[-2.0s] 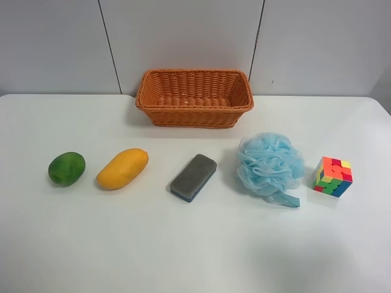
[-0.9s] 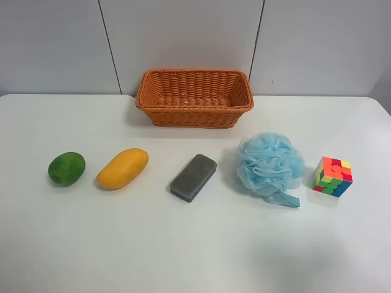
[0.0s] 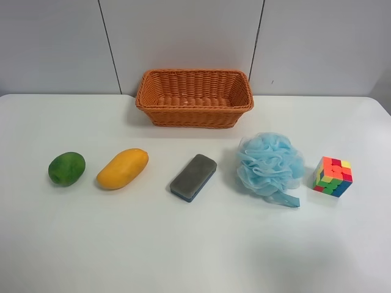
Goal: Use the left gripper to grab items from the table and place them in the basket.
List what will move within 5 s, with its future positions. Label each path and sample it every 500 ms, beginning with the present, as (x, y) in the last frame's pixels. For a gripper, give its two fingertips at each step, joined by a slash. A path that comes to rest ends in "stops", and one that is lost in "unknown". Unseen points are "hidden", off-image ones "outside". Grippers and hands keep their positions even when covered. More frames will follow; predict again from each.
yellow mango: (123, 168) (123, 168) (123, 168) (123, 168) (123, 168) (123, 168) (123, 168) (120, 168) (120, 154) (129, 104) (144, 65)
black gripper: outside (41, 120)/(0, 107) (92, 143)/(53, 123) (132, 166)/(97, 141) (144, 177)/(109, 153) (144, 186)/(111, 160) (141, 186)/(114, 164) (139, 182)/(112, 162) (139, 166)/(111, 147) (147, 114)/(117, 96) (161, 76)/(131, 58)

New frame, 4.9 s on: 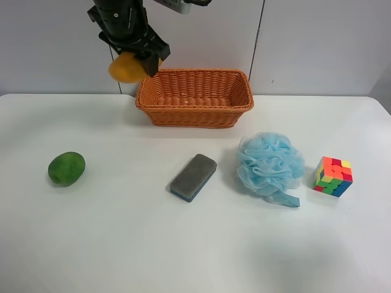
yellow mango: (135, 65) (172, 67) (184, 83) (188, 88) (197, 99) stops
black gripper: (153, 75)/(122, 57) (185, 78)/(161, 62) (195, 94)/(174, 77) (199, 95)/(175, 78) (198, 90)/(163, 69) (171, 65)/(128, 45) (122, 77)/(72, 57) (30, 140)/(6, 126) outside outside outside

